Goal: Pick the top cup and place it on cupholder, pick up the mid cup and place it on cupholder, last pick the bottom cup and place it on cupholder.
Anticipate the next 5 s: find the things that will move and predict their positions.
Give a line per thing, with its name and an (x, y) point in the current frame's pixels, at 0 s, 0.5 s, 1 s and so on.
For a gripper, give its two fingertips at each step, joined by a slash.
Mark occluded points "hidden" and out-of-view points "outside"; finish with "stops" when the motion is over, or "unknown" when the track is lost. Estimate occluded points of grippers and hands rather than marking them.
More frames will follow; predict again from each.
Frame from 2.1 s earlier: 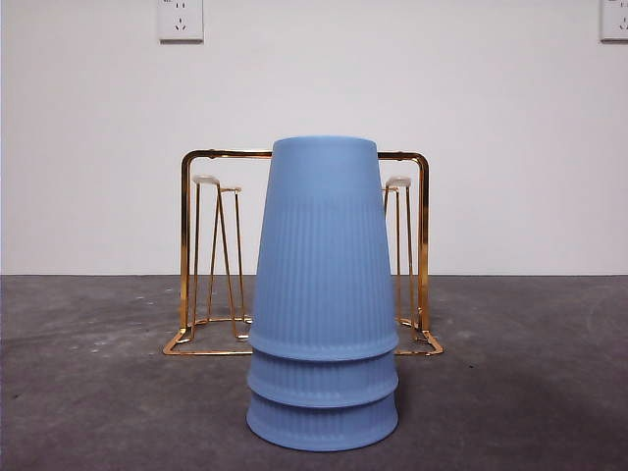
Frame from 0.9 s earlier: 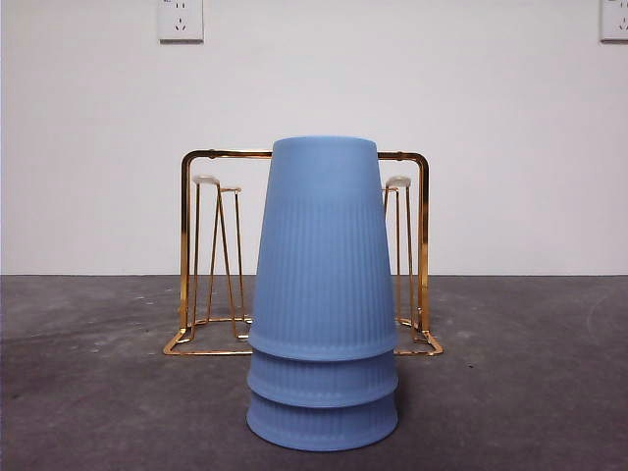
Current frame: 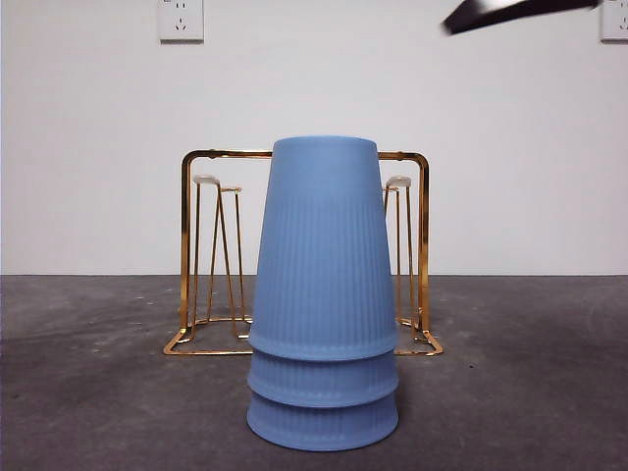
blue ribbed cup: (324, 251) (324, 251) (325, 252) (323, 210) (349, 91) (397, 63) (402, 175) (397, 241) stops
left gripper: outside outside outside outside outside outside outside outside outside (229, 126)/(319, 55) (275, 214)/(374, 193)
right gripper: (397, 0)/(446, 28) (286, 83)/(355, 139) (276, 150)/(361, 175) (282, 119)/(359, 136) (280, 58)/(363, 80) outside (372, 113)/(433, 123) (376, 131)/(441, 148) (431, 18)/(499, 52) (520, 0)/(579, 13) outside

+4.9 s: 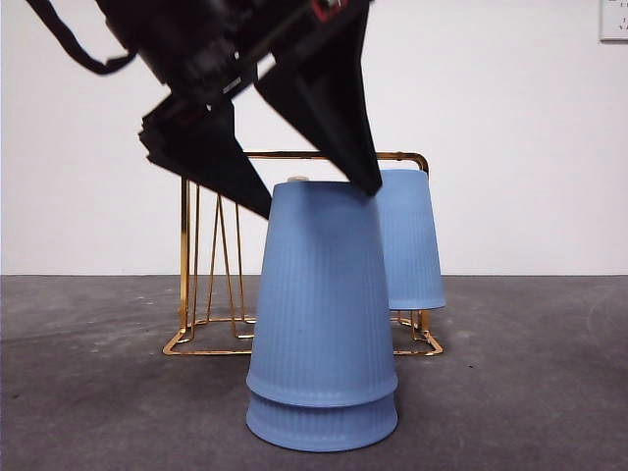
blue ribbed cup: (323, 297) (321, 293) (322, 204) (249, 72) (185, 54) (186, 132) (198, 223) (194, 241) stops
left gripper: (274, 215)/(375, 190) (280, 210)/(372, 204) (272, 133)/(365, 115) outside (120, 25)/(197, 15) (142, 77)/(216, 70) (164, 167)/(232, 166) (163, 177)/(238, 166) (78, 30)/(145, 0) (11, 5)/(69, 0) (9, 7)/(67, 0)
right gripper: outside outside outside outside outside outside outside outside (442, 0)/(507, 52) (292, 109)/(374, 169) (269, 230)/(367, 253)

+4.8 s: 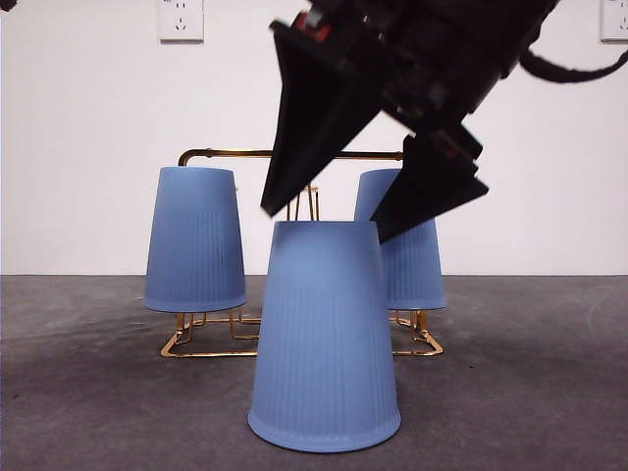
blue ribbed cup: (324, 339) (324, 336) (314, 180) (304, 80) (298, 173) (300, 241) stops
right gripper: (267, 212)/(365, 242) (274, 258)/(369, 267) (282, 113)/(361, 123) (283, 23)/(350, 34) (267, 119)/(332, 127) (267, 150)/(332, 158) (309, 54)/(376, 82) (428, 4)/(483, 48) (478, 32)/(490, 49) stops

